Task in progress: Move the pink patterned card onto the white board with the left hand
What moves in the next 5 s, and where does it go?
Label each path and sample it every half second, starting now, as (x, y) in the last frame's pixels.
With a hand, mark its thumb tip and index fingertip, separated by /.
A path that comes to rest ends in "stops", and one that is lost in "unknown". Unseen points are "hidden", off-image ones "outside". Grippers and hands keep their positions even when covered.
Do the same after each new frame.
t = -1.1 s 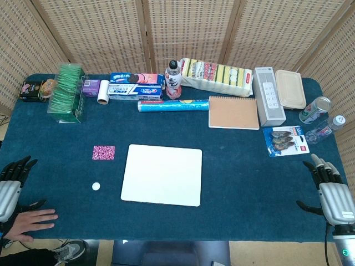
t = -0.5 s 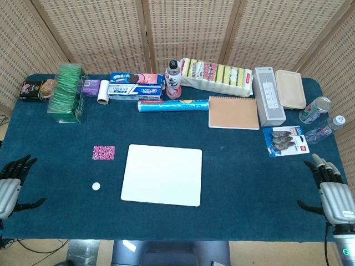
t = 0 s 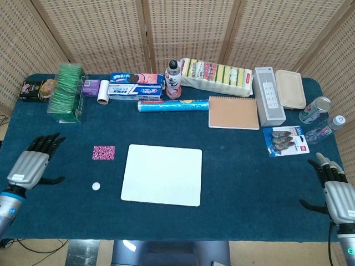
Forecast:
pink patterned card: (104, 153) (104, 153) (104, 153) (104, 153) (104, 153) (104, 153) (103, 154) (106, 153) (116, 155) (141, 165) (151, 169)
left robot hand: (65, 177)/(65, 137) (86, 163)/(88, 135) (98, 160)/(100, 137) (101, 161)/(102, 140) (103, 161)/(103, 142) (103, 161)/(103, 143) (102, 162)/(101, 145) (103, 161)/(103, 144) (111, 164)/(114, 146) (136, 173)/(140, 153) (140, 180)/(149, 146)

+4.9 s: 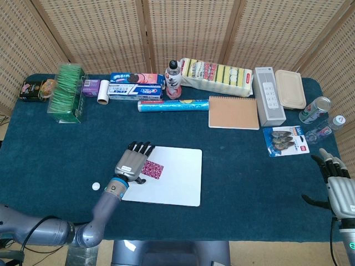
white round magnet: (96, 186) (96, 186) (96, 186) (96, 186) (96, 186) (96, 187) (98, 186) (106, 180) (128, 172) (144, 169) (145, 168)
left robot hand: (145, 180)/(155, 146) (119, 182)/(128, 147) (105, 188)/(110, 165) (96, 192)/(99, 175) (94, 192)/(97, 178) (95, 192)/(95, 181) (97, 191)/(98, 180) (104, 186)/(105, 174) (126, 178)/(126, 167) (144, 173)/(141, 164) (144, 175)/(148, 144)

